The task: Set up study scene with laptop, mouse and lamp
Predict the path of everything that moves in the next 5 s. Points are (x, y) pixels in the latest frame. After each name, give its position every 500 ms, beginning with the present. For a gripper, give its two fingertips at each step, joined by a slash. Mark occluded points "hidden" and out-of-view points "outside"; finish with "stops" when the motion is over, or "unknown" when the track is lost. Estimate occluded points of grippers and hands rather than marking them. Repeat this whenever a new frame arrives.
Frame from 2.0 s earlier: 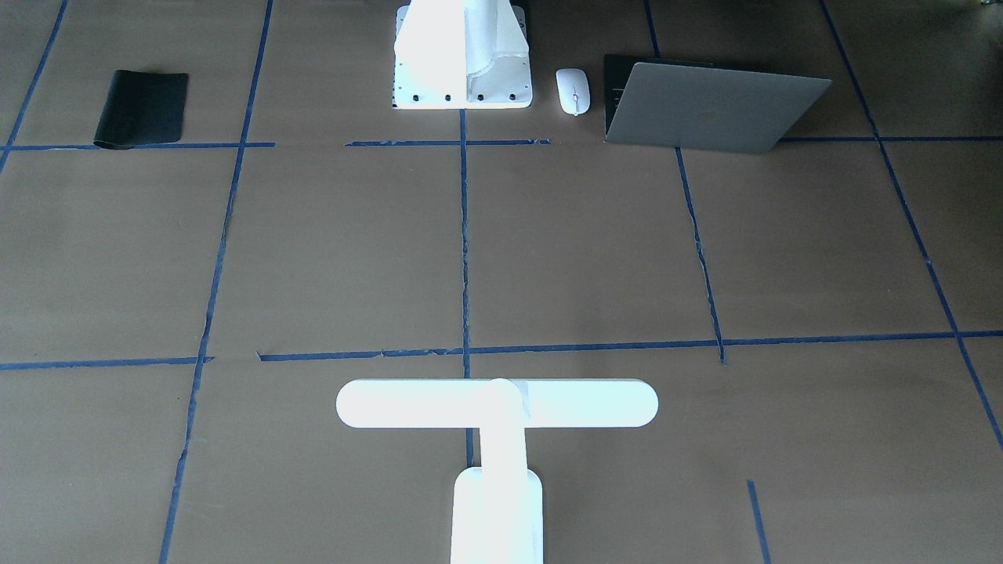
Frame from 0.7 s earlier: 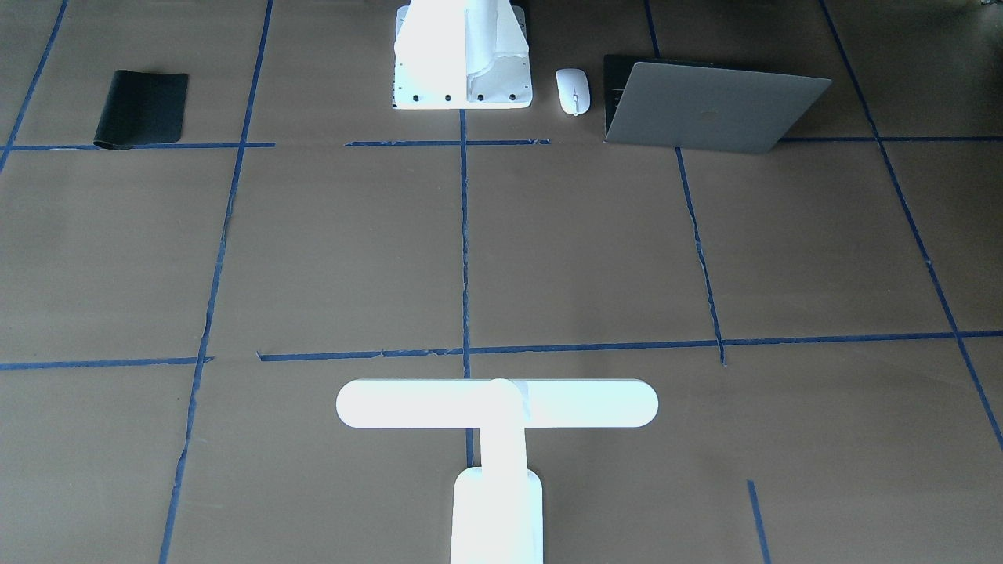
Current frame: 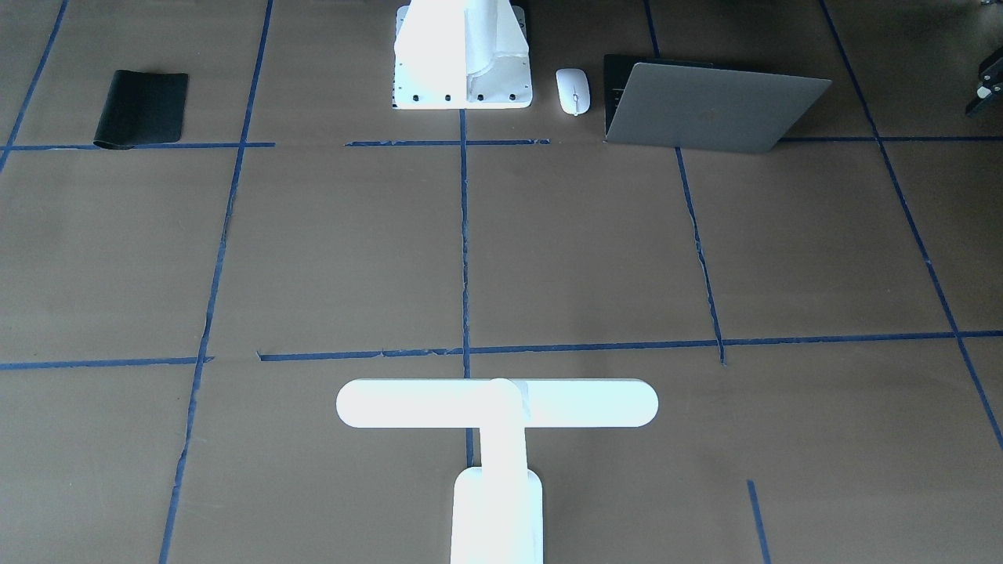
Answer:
grey laptop: (705, 103) (705, 103) (705, 103) (705, 103) (705, 103) (703, 105) (700, 106) (699, 116) (699, 133) (684, 166) (655, 214)
robot's left gripper: outside/(968, 113) (932, 109)/(875, 67) (852, 103)/(816, 53) (802, 100)/(780, 48) (771, 104)/(756, 53) (748, 121)/(738, 74) (731, 104)/(730, 101) (723, 99)/(723, 97) (725, 111)/(725, 109) (717, 156)/(717, 153) (689, 214)/(688, 211)

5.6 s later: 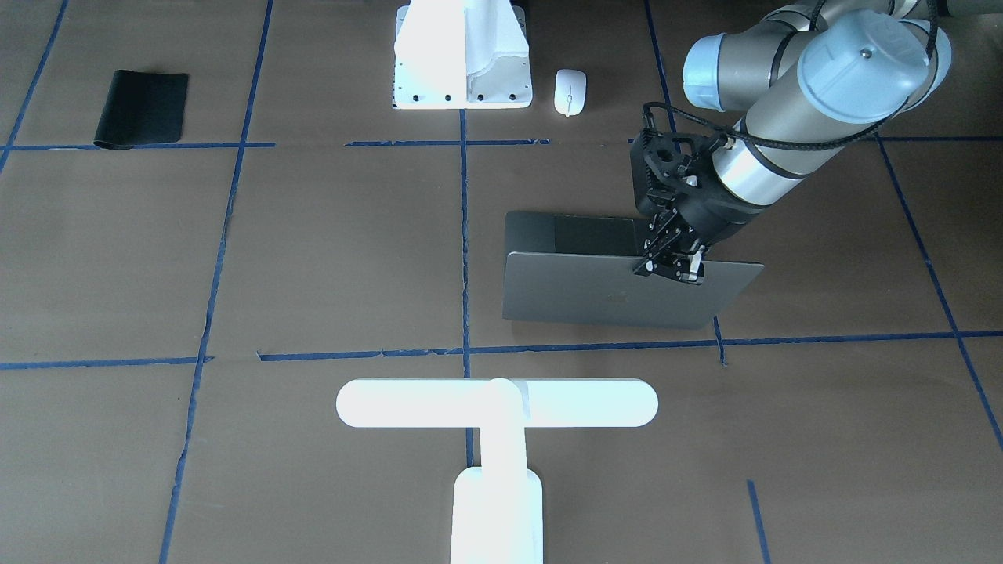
grey laptop: (621, 271) (603, 316) (586, 360) (574, 392) stops
robot's left gripper: (641, 270)/(641, 267) (613, 318)/(612, 315) (601, 361)/(600, 354) (606, 381)/(604, 368) (639, 380)/(630, 348) (696, 321)/(683, 286) (767, 256)/(743, 210) (871, 226)/(826, 178) (944, 193)/(884, 158) (948, 178)/(887, 149) (946, 168)/(883, 140)
robot's right gripper: outside outside outside outside outside outside outside outside outside (22, 128)/outside (46, 107)/outside

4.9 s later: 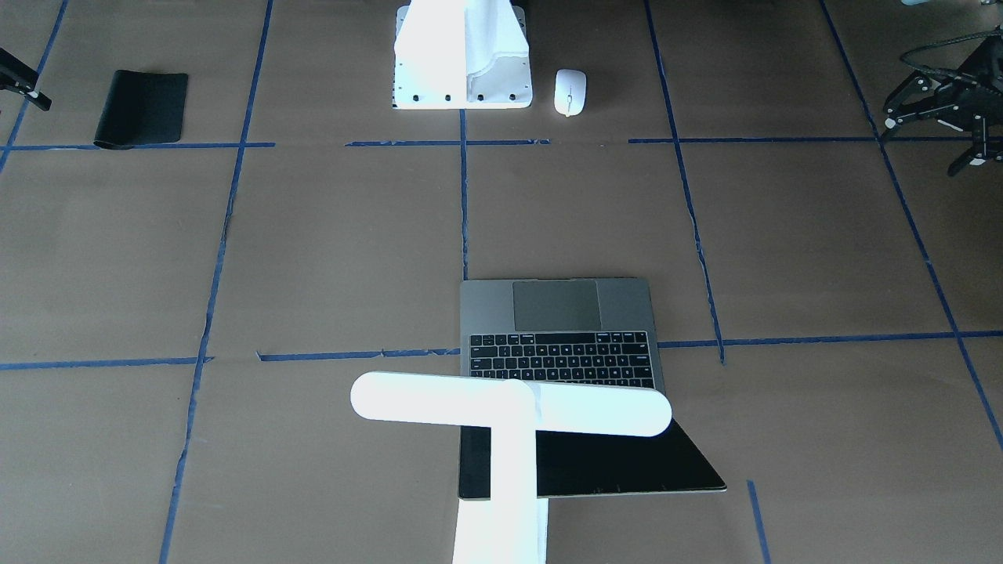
black mouse pad: (143, 108) (143, 108) (143, 108) (144, 108) (152, 106) (169, 120) (192, 144) (238, 185) (303, 237) (374, 298) (393, 321)
robot's right gripper: (44, 109)/outside (65, 111)/(19, 120) (111, 123)/(67, 129) (131, 118)/(93, 124) (118, 121)/(117, 121) (130, 118)/(130, 118) (150, 144)/(150, 144) (197, 191)/(196, 191) (268, 244)/(267, 244) (345, 307)/(344, 307) (384, 350)/(383, 350)

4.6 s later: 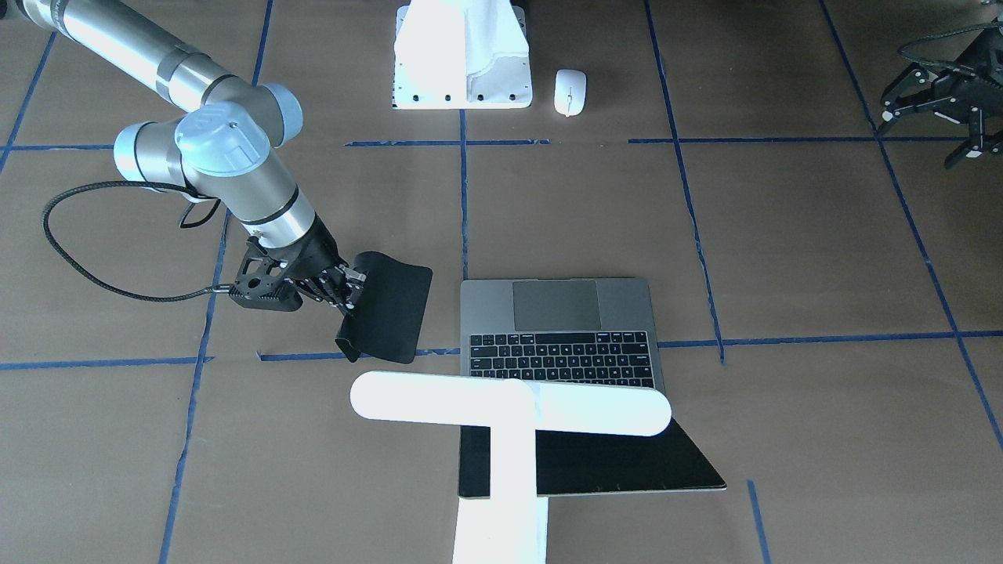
black mouse pad: (386, 307) (395, 323) (404, 339) stops
robot's left gripper: (943, 163)/(881, 135) (943, 163)/(881, 135) (942, 164)/(879, 136) (914, 170)/(852, 141) (823, 165)/(766, 138) (733, 154)/(679, 135) (673, 129)/(622, 117) (631, 97)/(585, 88) (611, 80)/(567, 69) (597, 83)/(554, 72) (597, 85)/(554, 77)
robot's right gripper: (352, 315)/(352, 315) (387, 353)/(386, 353) (406, 355)/(375, 351) (365, 336)/(309, 330) (278, 279)/(215, 280) (160, 234)/(92, 242) (5, 182)/outside outside outside stops

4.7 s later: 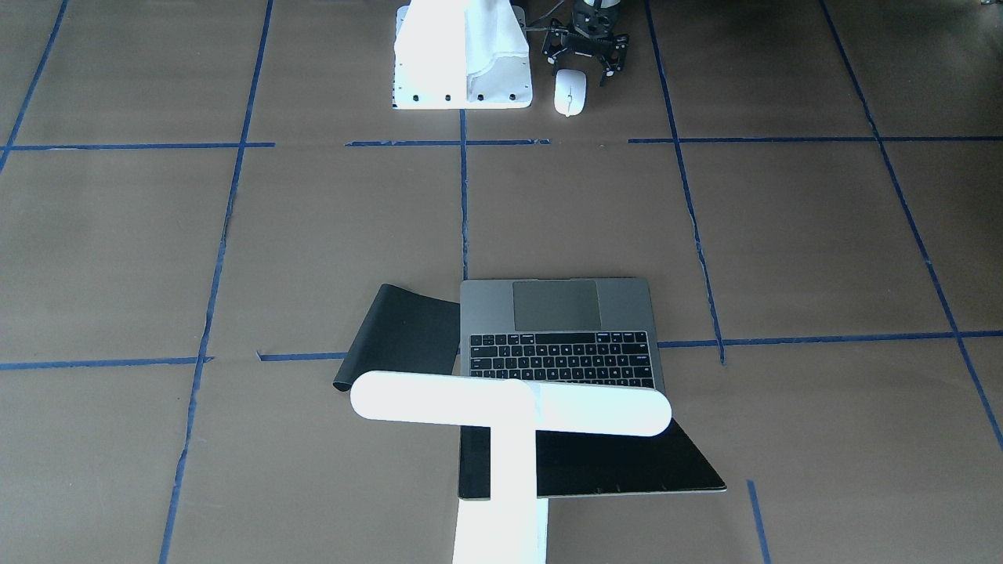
white mouse: (570, 91) (571, 92) (572, 94) (573, 98) (575, 105) (554, 118) (512, 161) (457, 226) (402, 290) (388, 327) (382, 354)
robot's left gripper: (596, 84)/(553, 75) (596, 87)/(553, 78) (590, 91)/(551, 83) (585, 95)/(556, 90) (587, 105)/(557, 99) (574, 118)/(542, 111) (539, 150)/(504, 144) (495, 206)/(458, 203) (427, 281)/(389, 279) (398, 326)/(359, 326) (409, 343)/(360, 344)

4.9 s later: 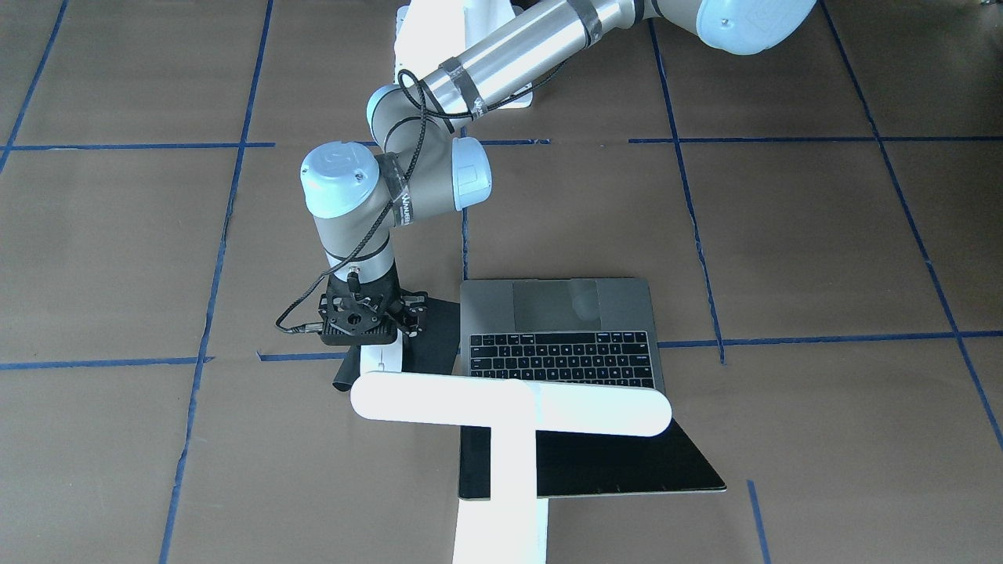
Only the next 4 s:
robot's left gripper: (405, 343)/(363, 344) (410, 339)/(351, 338) (421, 330)/(360, 324) (509, 292)/(451, 279) (634, 251)/(575, 232) (773, 228)/(711, 204) (940, 208)/(873, 184) outside/(982, 155) outside

